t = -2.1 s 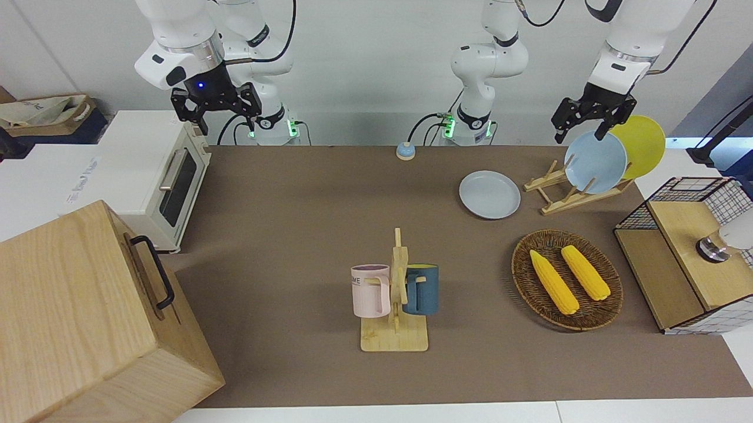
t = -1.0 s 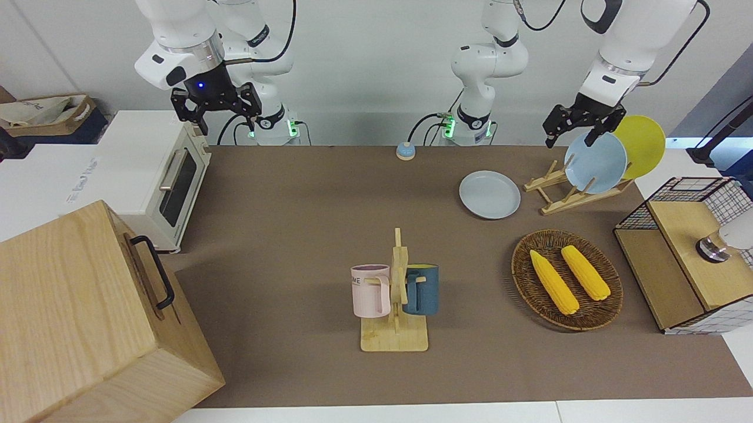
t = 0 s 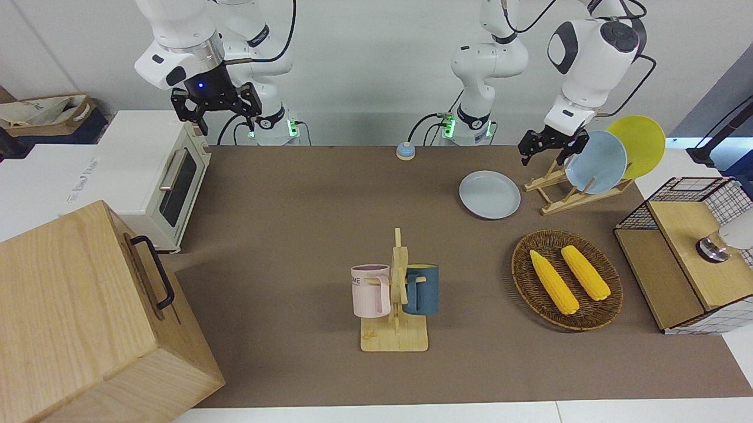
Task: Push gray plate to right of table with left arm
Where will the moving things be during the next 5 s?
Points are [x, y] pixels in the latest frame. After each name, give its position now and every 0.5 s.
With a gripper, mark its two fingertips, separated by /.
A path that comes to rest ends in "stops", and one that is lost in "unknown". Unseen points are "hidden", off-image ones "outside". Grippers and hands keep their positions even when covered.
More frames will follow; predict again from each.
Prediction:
gray plate: [489, 194] [489, 194] [489, 194] [489, 194] [489, 194] [489, 195] [484, 196] [473, 198] [461, 200] [443, 201] [417, 201]
robot's left gripper: [525, 164]/[557, 163] [517, 176]/[547, 177] [508, 183]/[536, 183] [505, 189]/[532, 189] [503, 194]/[530, 194] [507, 196]/[523, 197] [514, 197]/[516, 197] [513, 197]/[514, 197] [495, 198]/[496, 198] [467, 197]/[468, 197] [443, 197]/[444, 196]

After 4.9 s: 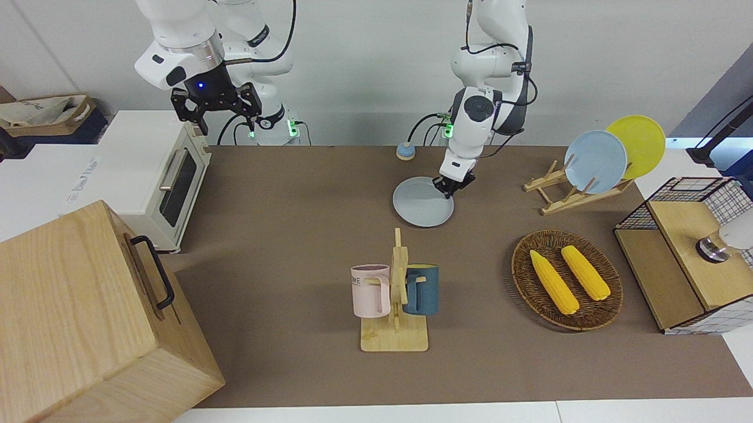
gray plate: [424, 201] [399, 202] [378, 201] [355, 202] [332, 204] stops
robot's left gripper: [448, 197]/[449, 196] [423, 196]/[424, 195] [400, 192]/[401, 192] [376, 190]/[378, 190] [356, 194]/[357, 193] [352, 194]/[354, 194] [351, 196]/[357, 193] [344, 198]/[367, 186] [352, 198]/[378, 187] [383, 194]/[411, 184] [430, 190]/[461, 182]

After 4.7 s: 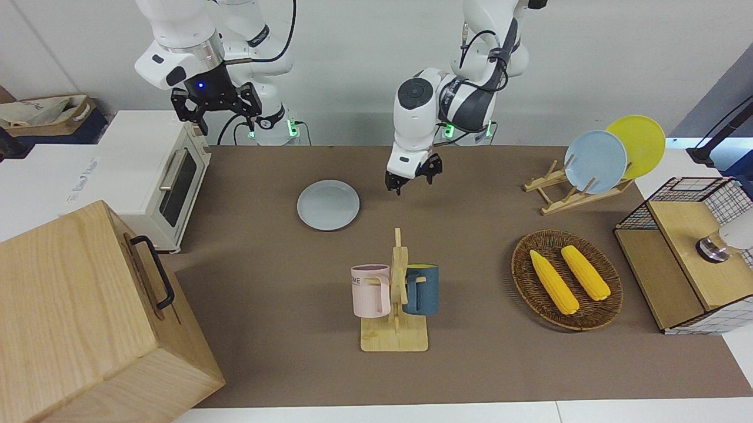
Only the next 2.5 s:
robot's left gripper: [399, 193]/[428, 182] [445, 187]/[477, 180] [490, 179]/[524, 175] [532, 166]/[566, 167] [555, 154]/[590, 156] [562, 148]/[598, 149]

